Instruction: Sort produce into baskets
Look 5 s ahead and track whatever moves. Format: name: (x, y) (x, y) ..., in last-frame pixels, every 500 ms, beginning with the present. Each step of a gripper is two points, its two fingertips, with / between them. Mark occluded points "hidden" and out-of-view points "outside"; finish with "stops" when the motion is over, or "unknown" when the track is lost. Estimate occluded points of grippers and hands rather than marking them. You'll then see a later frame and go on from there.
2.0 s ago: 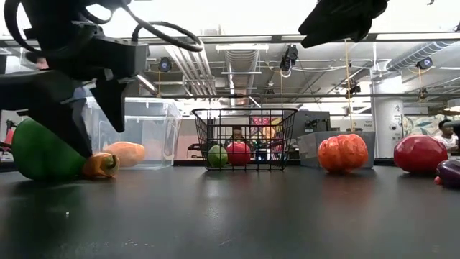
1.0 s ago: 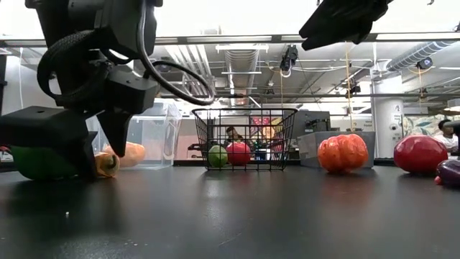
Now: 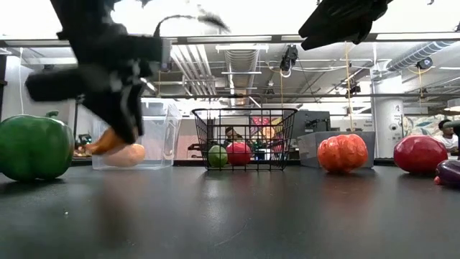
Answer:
orange carrot: (109, 142) (130, 85) (151, 29) (155, 61) (155, 98) (163, 105) (166, 110) (166, 120) (161, 139) (156, 154) (154, 156)
left gripper: (131, 143)/(140, 135) outside outside (165, 55)/(171, 54) (168, 86)/(173, 83) (177, 93)/(181, 90) (178, 97)/(183, 94) (179, 99)/(186, 96) (177, 100)/(187, 97) (173, 95)/(186, 91) (163, 67)/(171, 58)
right gripper: (303, 48)/(299, 34) (297, 49)/(293, 34) (291, 49)/(288, 34) (291, 40)/(288, 26) (291, 38)/(289, 24) (291, 38)/(289, 24) (291, 38)/(289, 24) (291, 38)/(289, 23) (291, 38)/(288, 23) (290, 38)/(287, 21) (289, 35)/(284, 17)

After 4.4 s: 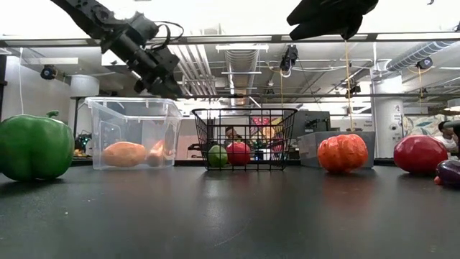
slim red chili pepper: (454, 179) (454, 179) (454, 179) (454, 179) (454, 179) (454, 179) (454, 179) (454, 179) (454, 179) (446, 178) (412, 157)
left gripper: (175, 100)/(189, 98) (165, 73)/(174, 64) (155, 46)/(160, 31) (147, 24)/(148, 5) (148, 27)/(149, 7) (149, 28)/(150, 11) stops
right gripper: (290, 38)/(287, 22) (289, 36)/(285, 18) (287, 33)/(282, 14) (291, 34)/(284, 13) (317, 52)/(304, 30) (383, 83)/(373, 66) (441, 113)/(414, 105) (459, 146)/(420, 140) (459, 172)/(429, 165) (458, 179)/(442, 175) (425, 160)/(419, 157)

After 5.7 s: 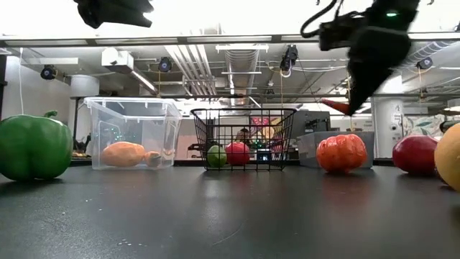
left gripper: (151, 25)/(153, 10) (152, 27)/(155, 13) (154, 30)/(157, 17) (152, 29)/(155, 18) (144, 13)/(140, 5) (88, 17)/(83, 7) outside outside outside outside outside
right gripper: (349, 115)/(352, 111) (342, 125)/(345, 122) (334, 134)/(337, 133) (328, 128)/(334, 127) (320, 98)/(314, 96) (312, 77)/(304, 72) (313, 70)/(305, 64) stops

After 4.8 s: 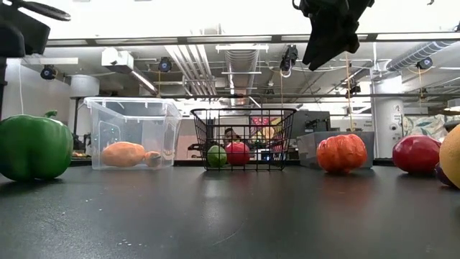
curved red chili pepper: hidden hidden hidden (0, 165) hidden hidden (106, 1) (133, 20) (145, 66) (143, 97) (137, 106)
left gripper: outside outside outside outside outside outside outside (145, 14)/(154, 12) (158, 64)/(164, 63) (156, 97)/(161, 96) (149, 108)/(155, 105)
right gripper: (310, 70)/(303, 63) (310, 70)/(303, 63) (310, 70)/(303, 63) (310, 70)/(303, 63) (310, 70)/(303, 63) (310, 69)/(303, 63) (308, 68)/(300, 62) (303, 65)/(296, 58) stops

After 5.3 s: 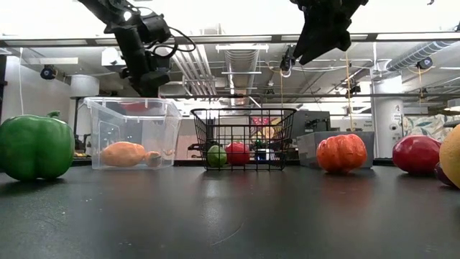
curved red chili pepper: (137, 106) (144, 158) (139, 159) stops
left gripper: (149, 108)/(155, 106) (147, 107)/(160, 104) (156, 82)/(165, 75) (162, 48)/(170, 36) (144, 42)/(143, 21) (103, 54)/(103, 38) (57, 70)/(60, 63) (53, 77)/(58, 73) (63, 72)/(68, 69) (69, 70)/(74, 66) (74, 68)/(79, 64)
right gripper: (300, 64)/(293, 57) (300, 64)/(293, 57) (300, 64)/(293, 57) (300, 64)/(293, 57) (300, 64)/(293, 57) (326, 52)/(308, 45) (357, 38)/(326, 29) (383, 31)/(345, 20) (406, 54)/(403, 32) (430, 93)/(448, 78) (448, 128)/(458, 130)

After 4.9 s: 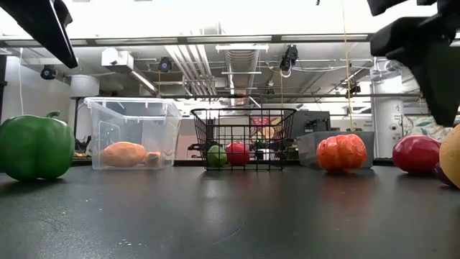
yellow-orange citrus fruit: (459, 157) (457, 153) (454, 150) (299, 61) (240, 62) (252, 88) (259, 95) (256, 118) (251, 133) (247, 146) (246, 154)
left gripper: (73, 68)/(78, 65) (79, 65)/(84, 62) (86, 62)/(91, 59) (96, 57)/(100, 54) (101, 54)/(105, 51) (106, 52)/(111, 39) (115, 47)/(121, 32) (123, 39)/(131, 26) stops
right gripper: (447, 127)/(459, 129) (454, 135)/(449, 134) (459, 144)/(438, 138) (303, 53)/(308, 48) (237, 59)/(254, 54) (245, 86)/(263, 83) (252, 93)/(270, 91) (249, 117)/(264, 113) (248, 129)/(260, 125) (249, 137)/(257, 133) (249, 133)/(255, 130)

